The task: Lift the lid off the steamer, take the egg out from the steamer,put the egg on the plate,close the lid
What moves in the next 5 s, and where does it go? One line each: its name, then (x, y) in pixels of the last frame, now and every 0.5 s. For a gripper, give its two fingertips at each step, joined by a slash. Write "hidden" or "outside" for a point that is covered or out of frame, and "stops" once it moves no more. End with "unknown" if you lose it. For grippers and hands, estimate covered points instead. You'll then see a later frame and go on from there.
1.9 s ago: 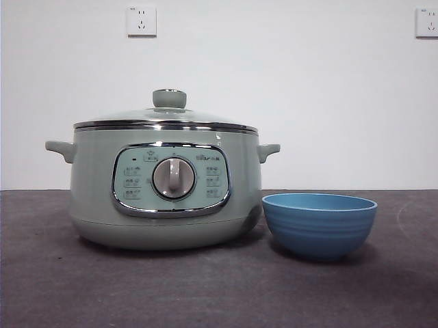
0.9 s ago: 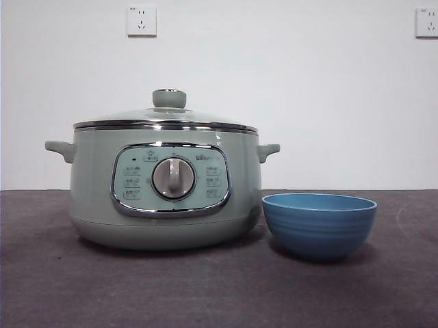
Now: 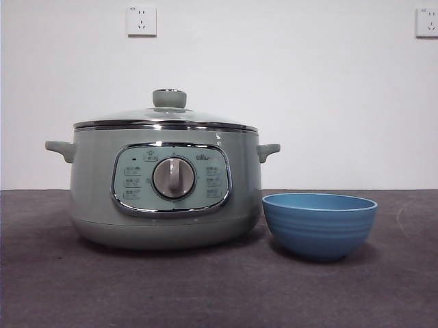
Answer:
glass lid with green knob: (166, 115) (166, 115) (166, 115) (166, 115) (166, 115) (166, 115) (166, 115) (166, 114) (166, 112) (161, 81) hidden
left gripper: outside outside outside (71, 10)/(109, 0) (128, 50)/(169, 30) (151, 98)/(194, 84) (155, 109)/(195, 99) (157, 106)/(188, 102) (157, 105)/(188, 101) (152, 67)/(183, 63) outside
right gripper: outside (370, 0)/(396, 2) (372, 0)/(400, 15) (373, 0)/(402, 18) (373, 0)/(402, 18) (373, 0)/(402, 18) (373, 0)/(402, 18) (372, 0)/(401, 17) (372, 0)/(401, 17) (368, 0)/(398, 14) (332, 0)/(370, 20)

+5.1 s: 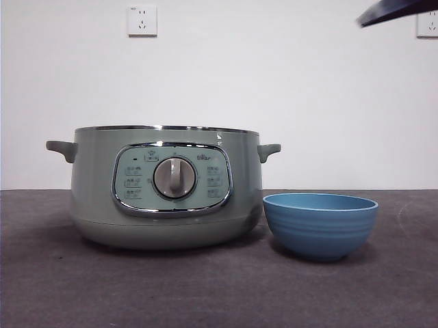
glass lid with green knob: hidden hidden hidden hidden hidden hidden hidden hidden hidden (110, 7) (145, 45)
brown egg: hidden hidden hidden hidden hidden (309, 1) (316, 105) (308, 213) hidden hidden hidden
right gripper: (318, 0)/(359, 24) (183, 42)/(239, 77) (142, 142)/(202, 151) (140, 183)/(195, 191) (172, 157)/(208, 161) (255, 44)/(296, 45) (293, 104)/(335, 104) (285, 215)/(326, 216) (285, 228)/(324, 229) (276, 152)/(322, 160) outside

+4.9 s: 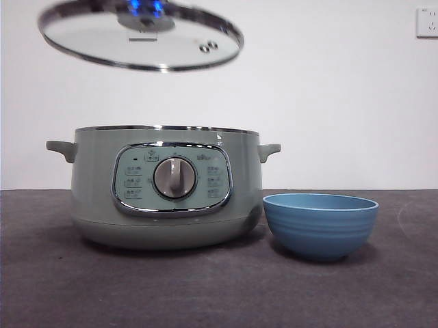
glass lid with green knob: (141, 34) (159, 80) (163, 101) (164, 110) (167, 111) (169, 115) stops
left gripper: (133, 5)/(164, 3) (151, 59)/(183, 58) (155, 84)/(187, 83) (157, 95)/(188, 95) (159, 99)/(190, 97) (160, 106)/(191, 103) (157, 108)/(194, 103) (145, 77)/(187, 65) (100, 2)/(140, 0) outside outside

